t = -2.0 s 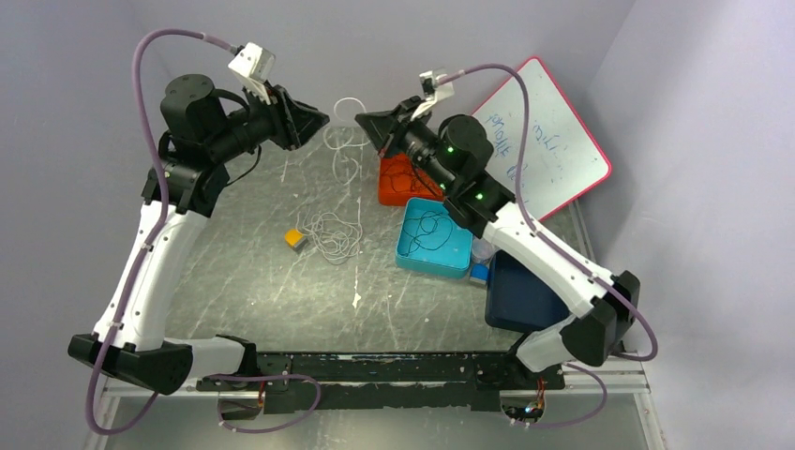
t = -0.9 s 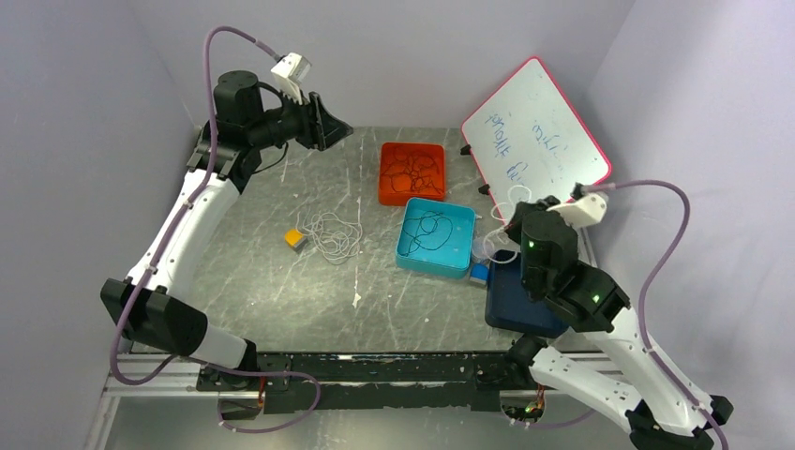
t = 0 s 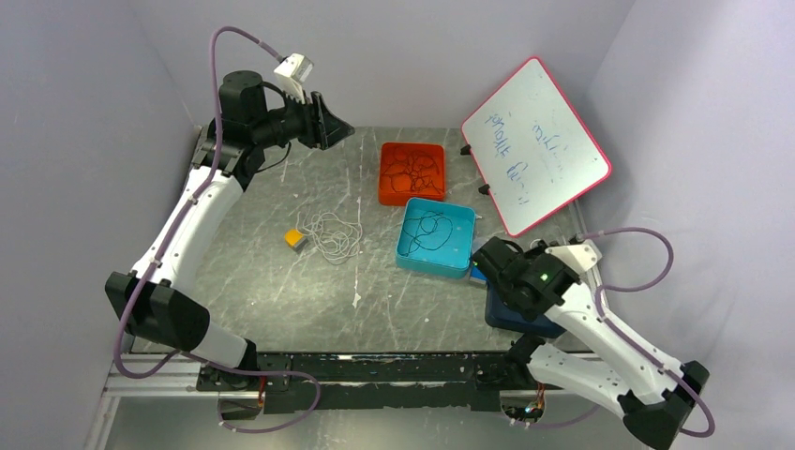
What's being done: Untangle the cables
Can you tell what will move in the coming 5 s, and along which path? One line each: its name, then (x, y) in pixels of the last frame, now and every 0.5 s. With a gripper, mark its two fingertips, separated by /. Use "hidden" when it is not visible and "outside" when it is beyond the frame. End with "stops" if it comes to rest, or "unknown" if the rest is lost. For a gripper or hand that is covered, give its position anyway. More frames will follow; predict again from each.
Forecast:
white cable: hidden hidden (508, 291) (506, 284) (494, 272) (470, 253) stops
teal tray with black cable: (435, 236) (435, 236) (435, 236) (433, 236) (424, 235) (406, 236) stops
dark blue tray: (525, 293) (525, 293) (525, 293) (523, 293) (511, 284) (485, 266) (479, 263) stops
small blue block: (478, 273) (478, 273) (478, 273) (476, 273) (464, 274) (436, 280) (429, 284) stops
small clear round container: hidden hidden (483, 249) (481, 247) (474, 237) (467, 217) stops
robot's left gripper: (343, 124)/(355, 130) (342, 123)/(354, 129) (341, 123)/(354, 129) (340, 123)/(352, 129) (337, 125)/(350, 130) (326, 133)/(340, 137) (297, 147)/(317, 148) (298, 196)/(318, 195) (310, 217)/(326, 217) (310, 226)/(320, 226) (312, 223)/(312, 223)
robot's right gripper: (538, 254)/(538, 254) (521, 268)/(521, 268) (519, 271)/(519, 271) (506, 266)/(506, 266) (484, 255)/(484, 255) (452, 233)/(456, 236) (463, 220)/(482, 231) (464, 211)/(484, 218) (457, 209)/(475, 213) stops

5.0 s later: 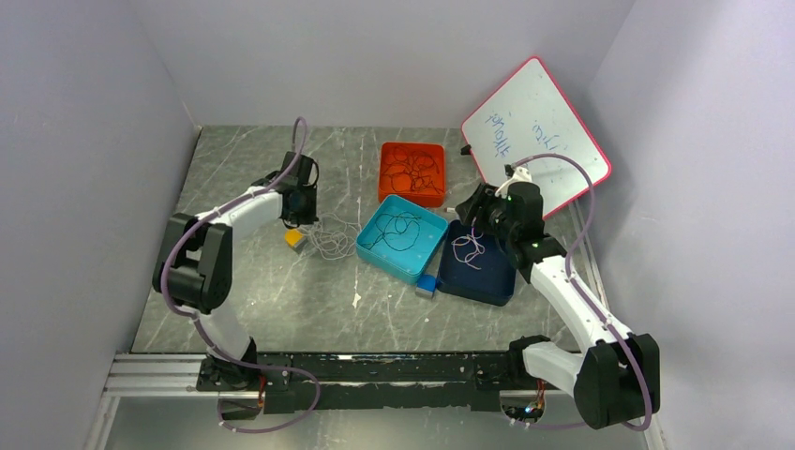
white cable: (329, 232) (327, 228) (325, 223) (324, 219) (322, 213) (324, 189) (327, 179) (330, 177) (365, 153) (403, 134) (441, 134)
robot's left gripper: (312, 222)/(312, 222) (307, 192)/(307, 192) (300, 172)/(300, 172) (304, 171)/(304, 171) (302, 177)/(303, 177) (297, 189)/(318, 193) (305, 178)/(329, 183) (326, 174)/(340, 177) (338, 206)/(339, 206) (337, 214)/(337, 214) (334, 217)/(336, 217)
robot's right gripper: (457, 207)/(474, 211) (444, 200)/(464, 201) (375, 192)/(394, 182) (324, 185)/(341, 172) (326, 170)/(326, 170) (327, 127)/(327, 127) (330, 123)/(330, 123) (328, 117)/(328, 117) (384, 74)/(384, 74) (441, 62)/(441, 62) (510, 52)/(510, 52)

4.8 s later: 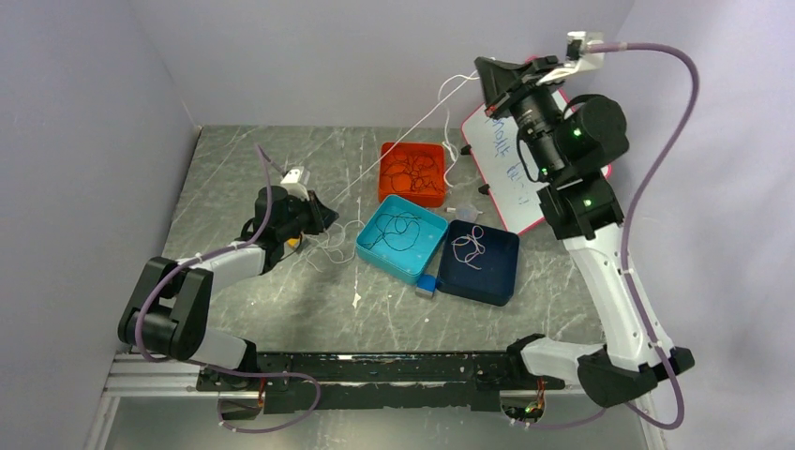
white cable: (429, 134) (455, 135) (446, 154) (443, 191) (456, 212) (461, 228) (465, 244) (468, 256) stops
robot's left gripper: (335, 214)/(337, 214) (335, 217)/(335, 217) (330, 175)/(330, 175) (387, 177)/(387, 177) (454, 192)/(454, 192) (486, 215)/(486, 215) (479, 227)/(479, 227) (479, 228)/(479, 228) (477, 232)/(478, 233) (477, 232)/(477, 233) (472, 237)/(473, 238)
robot's right gripper: (481, 57)/(481, 57) (522, 54)/(522, 54) (506, 93)/(506, 93) (495, 141)/(495, 141) (504, 178)/(504, 178) (515, 192)/(515, 192) (496, 223)/(496, 223) (488, 244)/(496, 248) (496, 223)/(515, 233) (482, 214)/(500, 224) (477, 228)/(484, 232)

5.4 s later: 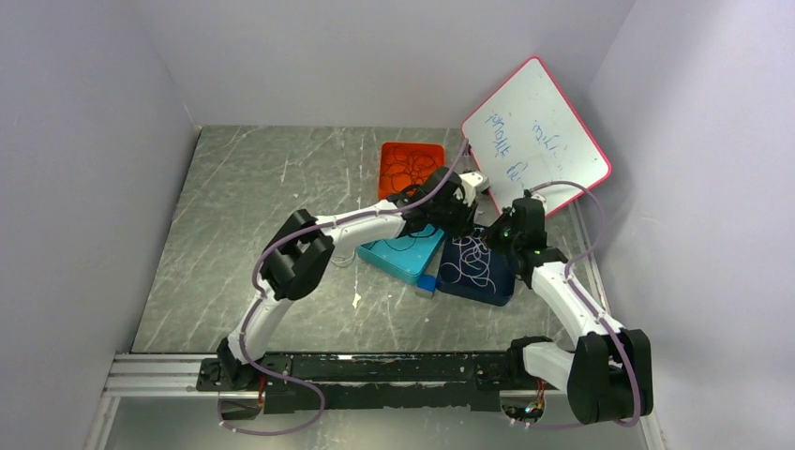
white cable: (330, 246) (330, 246) (330, 246) (330, 246) (329, 246) (328, 246) (328, 246) (327, 246) (327, 237) (327, 197) (317, 172)
robot's left gripper: (472, 231)/(476, 234) (449, 199)/(459, 205) (410, 188)/(422, 194) (390, 178)/(404, 183) (364, 187)/(379, 190) (336, 209)/(353, 211) (336, 226)/(352, 229) (344, 232)/(347, 233) (335, 210)/(336, 210) (316, 160)/(317, 160) (306, 133)/(306, 133)
robot's right gripper: (484, 233)/(484, 233) (484, 253)/(484, 253) (480, 261)/(482, 263) (487, 237)/(502, 246) (484, 220)/(500, 226) (476, 218)/(491, 223) (475, 218)/(491, 223) (475, 218)/(491, 223) (475, 216)/(491, 220) (471, 197)/(487, 201) (418, 190)/(436, 188)

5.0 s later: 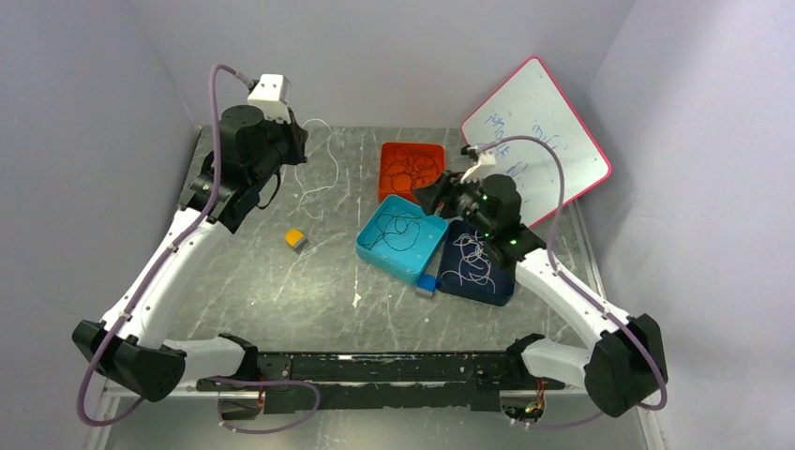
white cable: (317, 170) (311, 165) (309, 165) (309, 164) (309, 162) (309, 160) (352, 154) (440, 183) (475, 233) (474, 247) (471, 258)
robot's left gripper: (305, 132)/(306, 132) (300, 127)/(300, 127) (299, 126)/(300, 127) (294, 124)/(295, 125) (291, 124)/(292, 124) (289, 124)/(290, 124) (328, 133)/(328, 133) (424, 176)/(424, 177) (486, 217)/(487, 217) (494, 234)/(494, 234) (477, 252)/(478, 253)
robot's right gripper: (413, 190)/(430, 188) (360, 177)/(376, 167) (318, 180)/(331, 169) (315, 182)/(323, 176) (310, 174)/(320, 168) (318, 173)/(318, 173) (372, 147)/(372, 147) (475, 168)/(475, 168) (496, 221)/(496, 221) (496, 242)/(496, 242) (491, 249)/(493, 250)

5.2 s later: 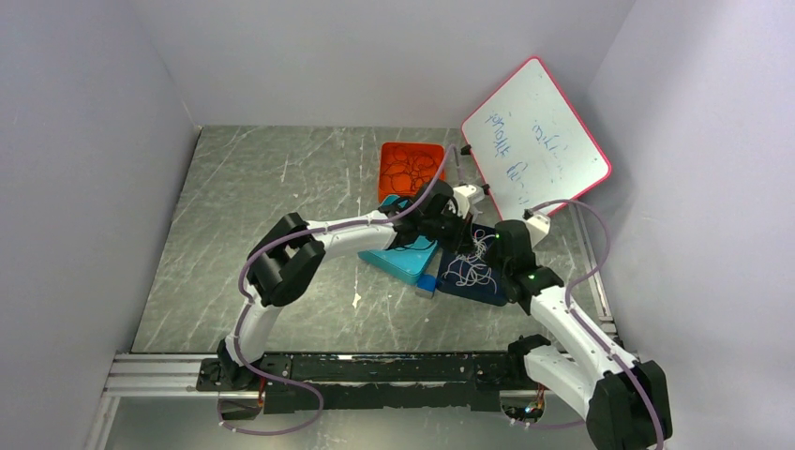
robot's left gripper: (476, 253)/(477, 253) (469, 245)/(474, 249) (462, 238)/(471, 245) (448, 238)/(460, 249) (453, 249)/(465, 262) (455, 247)/(466, 257) (461, 241)/(471, 250) (461, 243)/(470, 251) (452, 233)/(461, 241) (423, 224)/(434, 231) (415, 216)/(426, 222)
robot's right gripper: (490, 248)/(497, 252) (491, 233)/(507, 242) (489, 233)/(505, 241) (478, 237)/(483, 239) (478, 235)/(480, 236) (480, 233)/(483, 235) (474, 237)/(494, 251) (475, 234)/(494, 247) (489, 232)/(495, 235) (475, 261)/(479, 263) (475, 251)/(486, 257)

